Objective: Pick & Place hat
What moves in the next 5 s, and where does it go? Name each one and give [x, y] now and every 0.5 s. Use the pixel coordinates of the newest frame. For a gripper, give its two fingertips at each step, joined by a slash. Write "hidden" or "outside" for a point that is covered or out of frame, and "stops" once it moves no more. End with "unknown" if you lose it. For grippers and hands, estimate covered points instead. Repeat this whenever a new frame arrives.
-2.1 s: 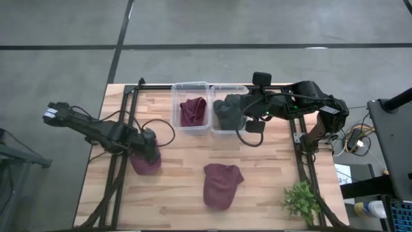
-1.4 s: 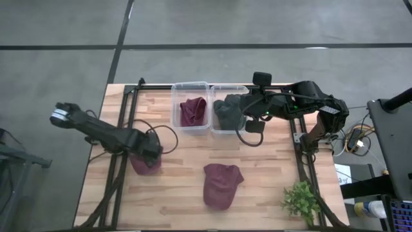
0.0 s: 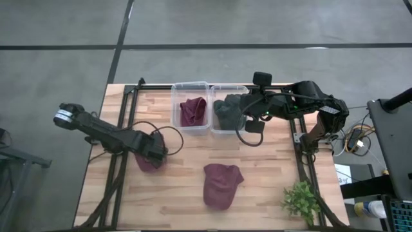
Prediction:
maroon baseball cap: [150, 152] [154, 139] [167, 121] [185, 98] [193, 95] [194, 104] [191, 108] stops
robot's left gripper: [157, 153]/[157, 153] [156, 141]/[156, 141] [161, 121]/[161, 121] [181, 92]/[181, 92] [192, 92]/[192, 92] [195, 101]/[195, 101] [193, 107]/[193, 107] [195, 110]/[195, 111] [196, 109]/[196, 110] [195, 109]/[197, 111] [195, 104]/[200, 109]

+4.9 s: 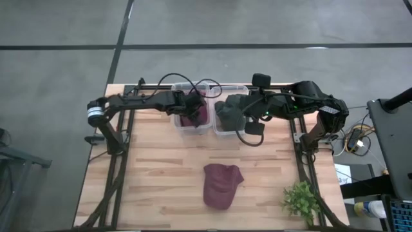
maroon baseball cap: [221, 186] [221, 186] [221, 186] [221, 186] [221, 186] [221, 186] [221, 186] [221, 185] [220, 185] [219, 185] [214, 180]
robot's left gripper: [194, 106]/[199, 111] [193, 93]/[198, 99] [174, 94]/[180, 100] [162, 114]/[167, 120] [162, 126]/[166, 131] [160, 127]/[163, 133] stops
robot's right gripper: [240, 105]/[241, 101] [240, 104]/[241, 101] [239, 118]/[239, 114] [243, 150]/[242, 146] [242, 174]/[241, 170] [233, 185]/[232, 181] [233, 192]/[229, 183] [235, 192]/[230, 182] [232, 189]/[228, 180] [232, 188]/[229, 181] [228, 181]/[228, 181]

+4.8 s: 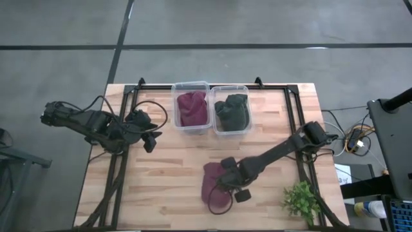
maroon baseball cap: [218, 184] [208, 174] [197, 141] [187, 108] [184, 102] [192, 103] [191, 104] [191, 104] [192, 105] [193, 106] [194, 108]
robot's right gripper: [230, 184]/[229, 183] [220, 172]/[220, 172] [211, 133]/[211, 133] [201, 103]/[201, 103] [195, 97]/[195, 97] [203, 99]/[203, 98] [203, 102]/[202, 101] [208, 106]/[206, 101] [196, 98]/[195, 93] [196, 100]/[196, 100] [198, 107]/[198, 107]

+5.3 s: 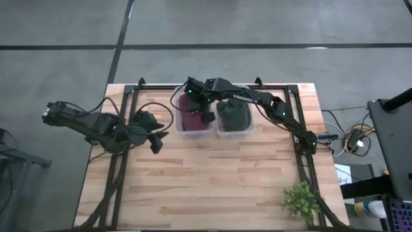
robot's left gripper: [166, 126]/[169, 132] [166, 126]/[170, 132] [169, 125]/[172, 131] [164, 116]/[166, 124] [156, 116]/[157, 123] [155, 123]/[155, 129] [161, 130]/[160, 136] [163, 134]/[163, 139] stops
robot's right gripper: [197, 108]/[197, 108] [198, 102]/[198, 102] [221, 85]/[221, 85] [259, 83]/[259, 83] [272, 93]/[272, 93] [273, 112]/[273, 112] [276, 122]/[276, 122] [267, 125]/[267, 125] [263, 132]/[263, 132] [259, 131]/[259, 131] [259, 130]/[259, 130]

